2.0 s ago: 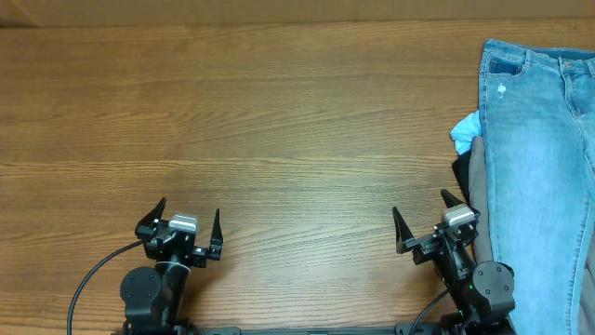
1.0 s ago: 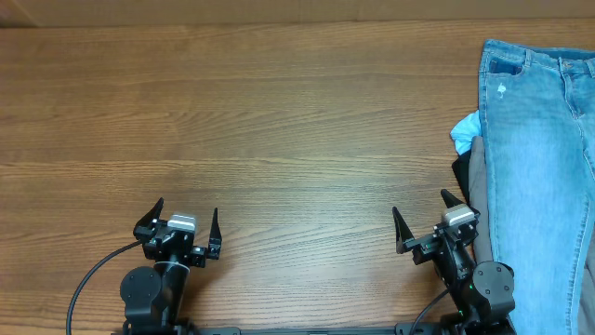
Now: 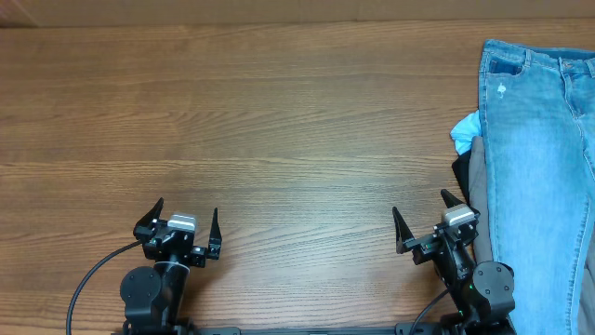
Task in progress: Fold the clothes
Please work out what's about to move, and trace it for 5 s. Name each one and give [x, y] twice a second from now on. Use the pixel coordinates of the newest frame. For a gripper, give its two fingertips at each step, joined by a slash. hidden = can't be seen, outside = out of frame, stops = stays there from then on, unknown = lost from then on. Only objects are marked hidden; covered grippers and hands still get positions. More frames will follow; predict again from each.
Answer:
robot's left gripper: [163, 200]/[213, 208] [163, 200]/[213, 208] [186, 197]/[233, 214] [145, 181]/[204, 190] [145, 147]/[199, 150] [166, 148]/[215, 150] [169, 144]/[217, 146] stops
robot's right gripper: [394, 210]/[440, 192] [392, 210]/[438, 192] [374, 228]/[412, 197] [383, 207]/[422, 182] [365, 169]/[404, 165] [423, 106]/[459, 125] [464, 91]/[496, 112] [473, 117]/[498, 132] [488, 137]/[498, 143] [486, 117]/[509, 129] [474, 133]/[494, 142]

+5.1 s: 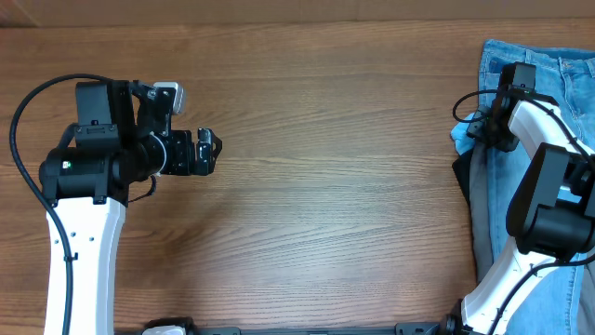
blue jeans: [544, 181] [544, 181] [544, 181] [544, 181] [547, 180] [517, 181] [435, 185] [353, 190] [337, 191] stops
robot's left gripper: [171, 142]/[218, 143] [171, 142]/[218, 143] [171, 142]/[218, 143] [171, 142]/[218, 143] [171, 142]/[218, 143] [172, 142]/[220, 143] [131, 116]/[190, 119] [70, 101]/[145, 100] [160, 92]/[210, 97] [191, 118]/[225, 121] [197, 127]/[220, 132]
robot's right gripper: [477, 134]/[495, 141] [485, 130]/[499, 136] [476, 130]/[497, 139] [487, 136]/[504, 145] [499, 138]/[500, 139] [525, 93]/[525, 93] [386, 45]/[386, 45] [276, 131]/[319, 110] [383, 75]/[438, 71] [377, 93]/[426, 87] [377, 91]/[424, 86]

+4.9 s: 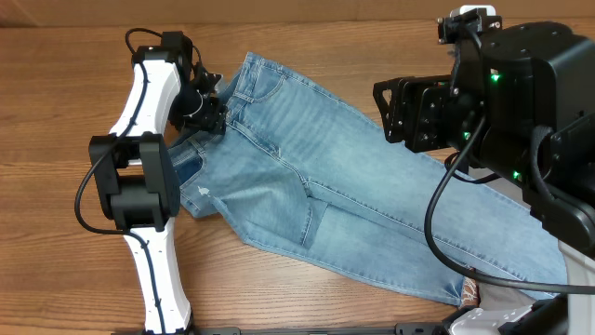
blue jeans: [337, 191] [337, 191] [290, 193] [224, 193] [197, 194] [197, 194] [180, 191] [154, 192] [149, 193] [168, 191] [198, 189]
robot's left gripper: [198, 126]/[222, 130] [201, 134]/[203, 134] [136, 146]/[136, 146] [37, 165]/[44, 156] [100, 90]/[114, 87] [178, 115]/[180, 115] [172, 114]/[174, 114] [107, 114]/[112, 112] [86, 55]/[105, 52] [86, 60]/[107, 57] [76, 63]/[102, 59]
robot's right gripper: [377, 92]/[425, 87] [376, 85]/[423, 81] [380, 89]/[425, 85] [367, 91]/[413, 94] [388, 89]/[426, 101] [399, 109]/[438, 126] [392, 119]/[431, 136] [379, 157]/[404, 168] [360, 189]/[382, 197] [384, 215]/[384, 215] [443, 198]/[444, 198]

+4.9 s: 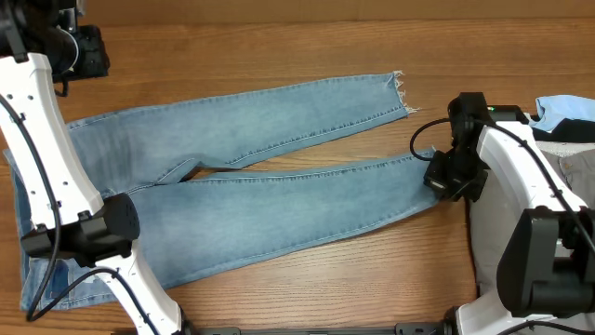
robot's left gripper: [85, 65]/[108, 61] [5, 121]/[53, 107] [40, 249]/[86, 206] [74, 307]/[94, 264] [90, 307]/[102, 275] [107, 307]/[114, 285] [112, 294]/[113, 290] [97, 289]/[99, 283] [96, 291]/[99, 282] [96, 291]/[100, 282] [95, 300]/[104, 275]
robot's right gripper: [439, 198]/[440, 198] [437, 191]/[442, 193] [431, 188]/[440, 192] [428, 186]/[444, 194] [428, 186]/[444, 194] [428, 187]/[444, 195] [428, 186]/[444, 194] [458, 182]/[470, 192] [437, 206]/[450, 221] [437, 214]/[438, 214] [453, 179]/[453, 180]

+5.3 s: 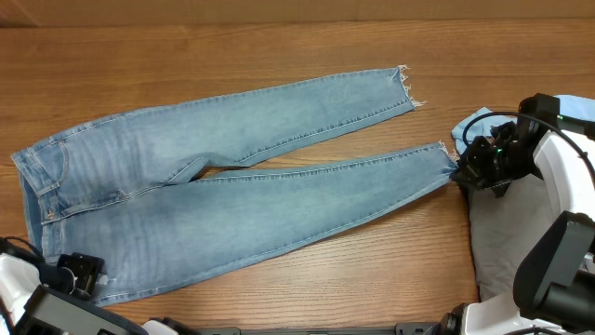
blue jeans: [204, 186] [204, 186] [204, 186] [204, 182] [218, 171] [224, 167] [218, 170] [212, 173] stops
robot's left gripper: [92, 310]/[105, 274] [86, 308]/[93, 285] [97, 311]/[103, 289] [103, 296]/[104, 295] [47, 273]/[47, 273] [6, 243]/[6, 242] [29, 210]/[32, 206] [50, 196]/[55, 191] [51, 195]/[62, 186] [52, 193]/[59, 188] [55, 192]/[61, 187]
robot's right gripper: [452, 176]/[452, 176] [452, 175]/[452, 175] [452, 175]/[452, 176] [457, 166]/[457, 166] [491, 135]/[491, 135] [508, 99]/[508, 99] [453, 69]/[453, 69] [422, 58]/[423, 58] [398, 46]/[419, 64] [399, 63]/[412, 73] [358, 74]/[370, 85]

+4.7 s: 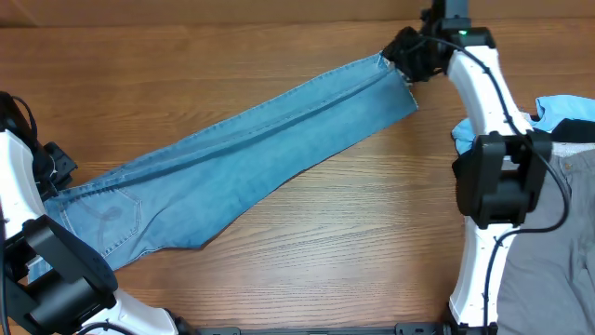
blue jeans: [210, 174] [210, 174] [210, 174] [210, 174] [210, 174] [208, 171] [203, 165] [201, 163] [200, 164] [198, 162] [193, 159]
robot's left gripper: [53, 193]/[59, 188] [56, 192]/[62, 186] [57, 191]/[63, 186] [56, 192]/[64, 186] [56, 193]/[65, 186] [57, 192]/[65, 186] [59, 190]/[62, 187] [40, 197]/[40, 197] [29, 208]/[67, 179] [68, 202]/[68, 202] [38, 214]/[45, 207]
robot's right gripper: [380, 54]/[393, 65] [357, 76]/[366, 85] [352, 69]/[352, 69] [355, 80]/[362, 89] [355, 87]/[362, 95] [356, 82]/[356, 82] [347, 55]/[347, 55] [340, 40]/[340, 40] [340, 44]/[341, 44] [339, 38]/[339, 38] [337, 36]/[344, 49]

